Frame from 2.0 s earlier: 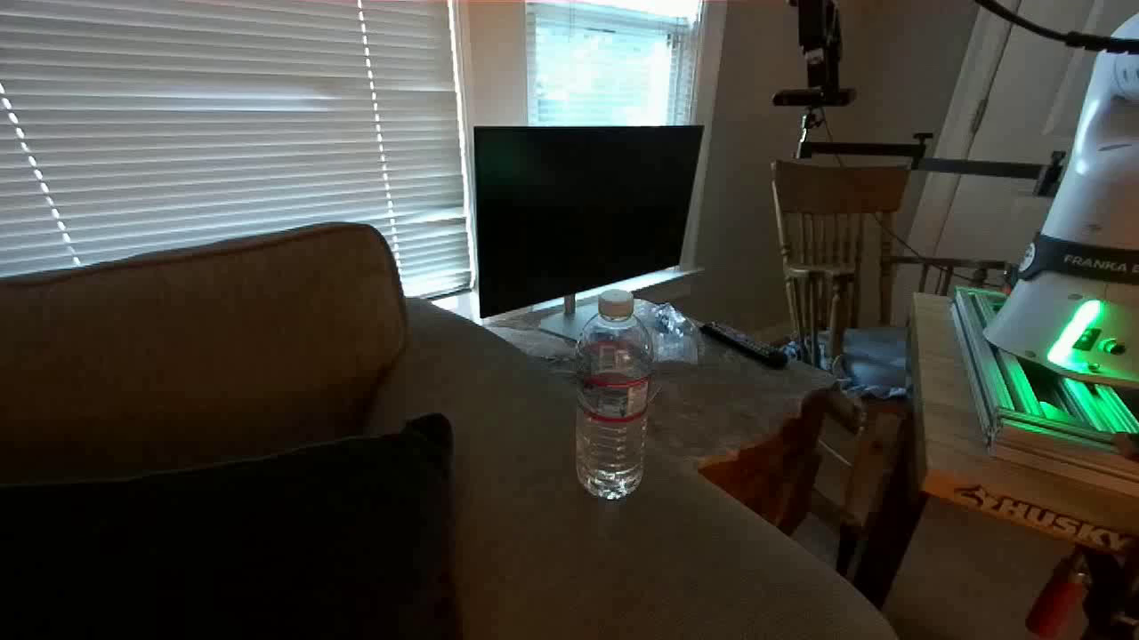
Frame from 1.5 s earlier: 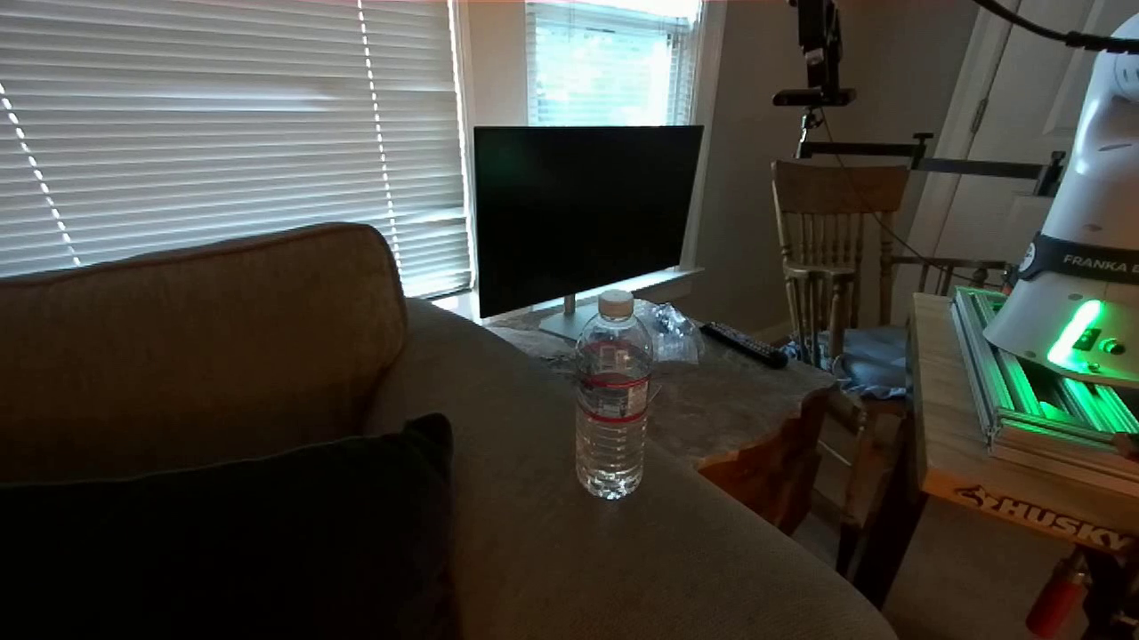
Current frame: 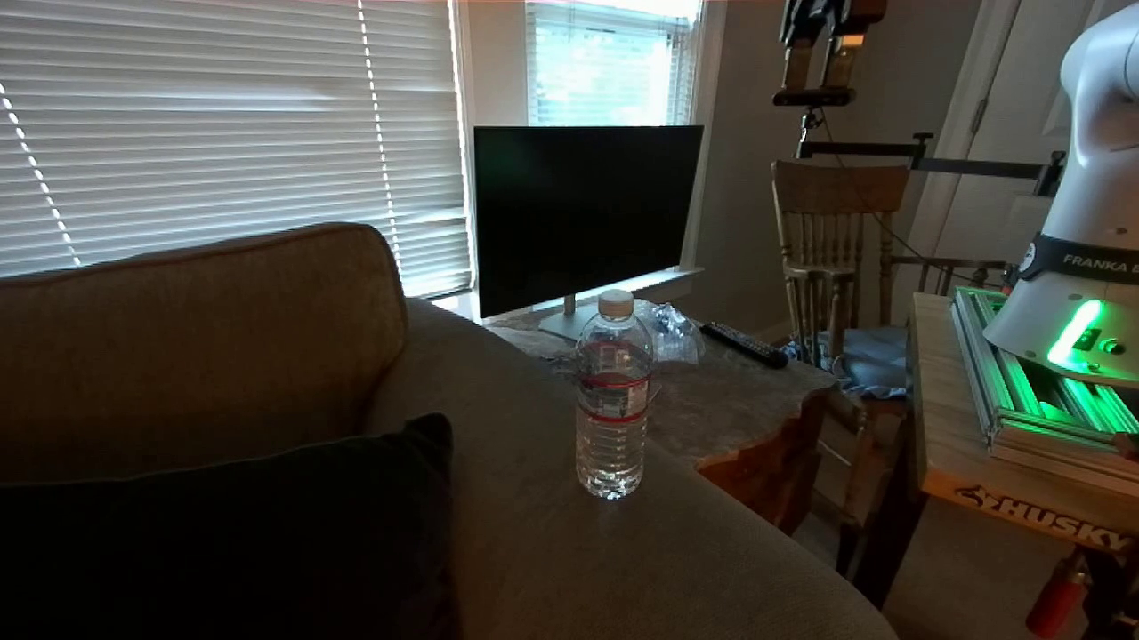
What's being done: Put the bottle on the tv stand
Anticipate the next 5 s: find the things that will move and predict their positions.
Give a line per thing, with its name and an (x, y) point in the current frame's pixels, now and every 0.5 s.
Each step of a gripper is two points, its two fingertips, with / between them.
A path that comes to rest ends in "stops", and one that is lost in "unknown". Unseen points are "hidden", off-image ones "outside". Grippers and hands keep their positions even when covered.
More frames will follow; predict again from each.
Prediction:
gripper: (792, 88)/(827, 88) (756, 95)/(804, 92) (724, 117)/(783, 114) (709, 136)/(768, 135) (701, 143)/(758, 142) (679, 179)/(738, 188) (654, 197)/(721, 219) (616, 225)/(683, 253) (586, 247)/(641, 278) (580, 254)/(629, 286) (581, 255)/(624, 290)

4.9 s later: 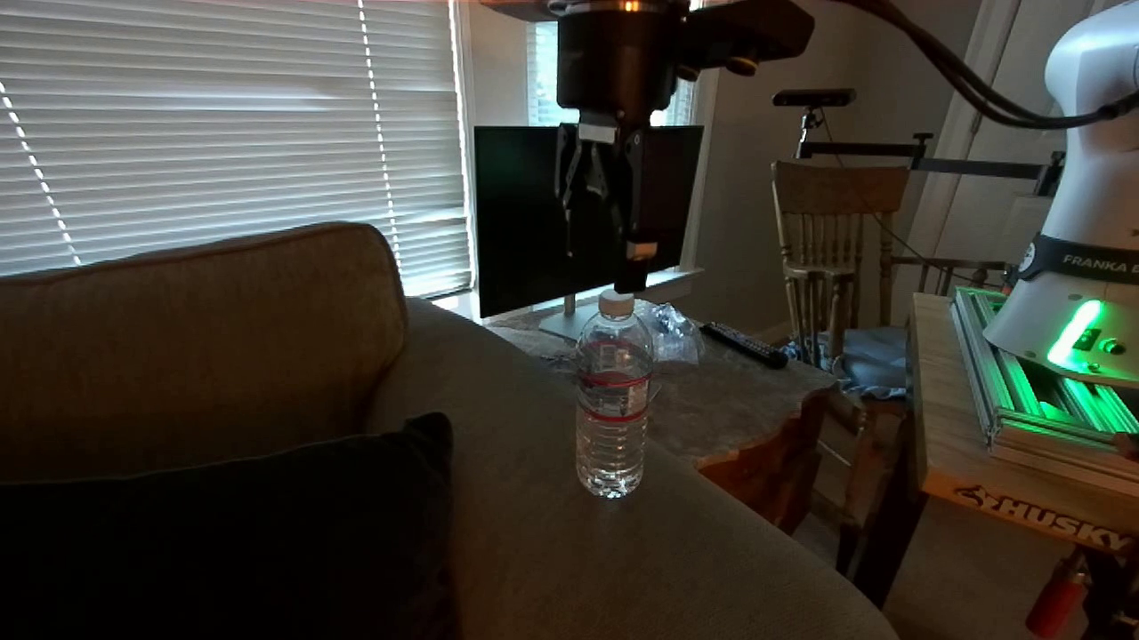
clear plastic water bottle with red label: (612, 400) (612, 400) (612, 400) (612, 400) (612, 400) (612, 400) (612, 400) (612, 399) (614, 376) (623, 317) (621, 293)
gripper: (581, 254)/(625, 288) (582, 260)/(622, 297) (590, 268)/(627, 307) (592, 280)/(620, 310) (598, 286)/(625, 316) (607, 297)/(629, 322) (608, 301)/(628, 324) (609, 304)/(622, 319) (611, 289)/(624, 303) (622, 209)/(632, 218) (617, 175)/(619, 177)

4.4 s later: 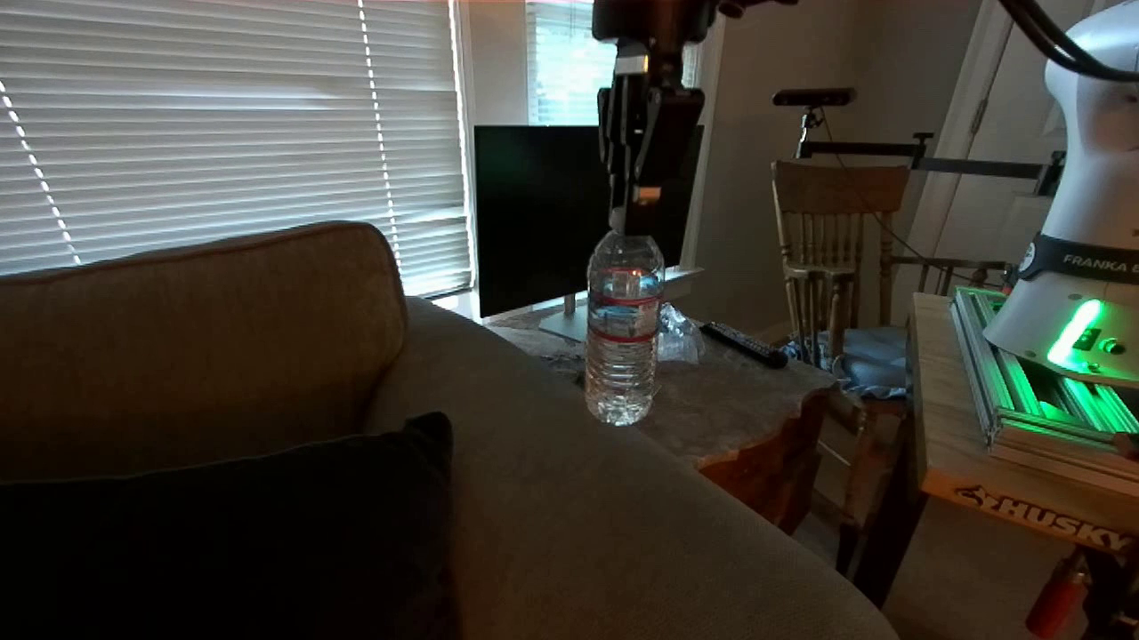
clear plastic water bottle with red label: (623, 322) (622, 298) (620, 274) (620, 253) (628, 252) (645, 259) (648, 264) (651, 268) (660, 278) (672, 299) (678, 313)
gripper: (621, 225)/(633, 235) (617, 177)/(621, 180) (619, 177)/(618, 179) (625, 185)/(622, 186) (634, 192)/(629, 193) (654, 201)/(647, 202) (658, 206)/(651, 207) (659, 210)/(651, 210) (670, 228)/(660, 229) (683, 250)/(673, 252) (689, 262)/(679, 263)

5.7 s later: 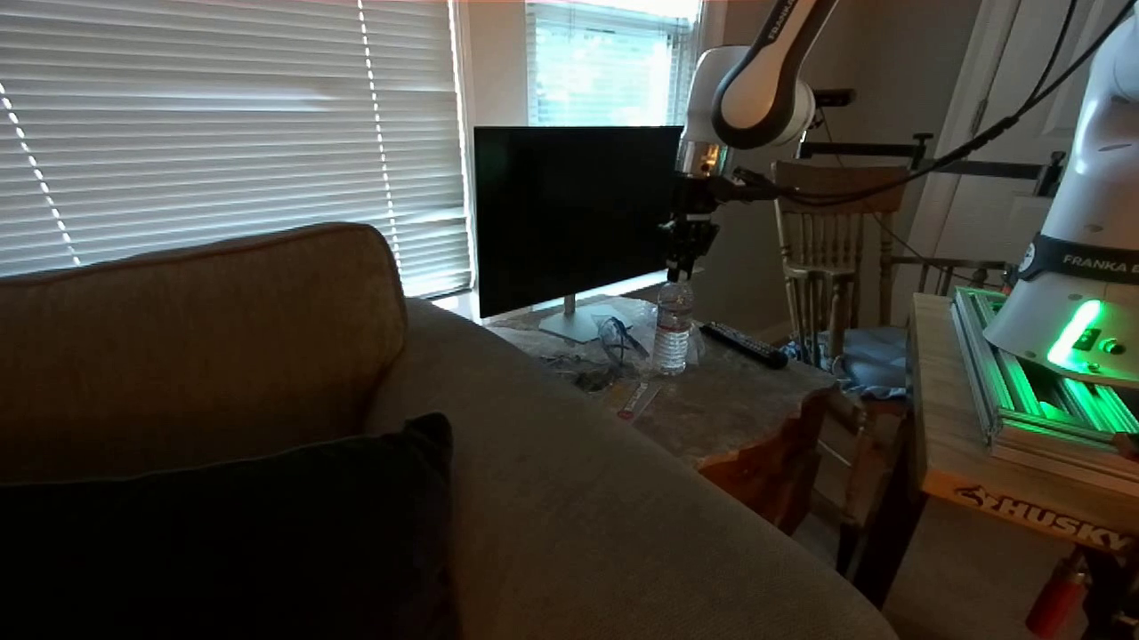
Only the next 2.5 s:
gripper: (684, 278)/(673, 280) (682, 284)/(671, 286) (680, 286)/(666, 289) (688, 271)/(660, 278) (714, 237)/(686, 244) (724, 199)/(694, 207)

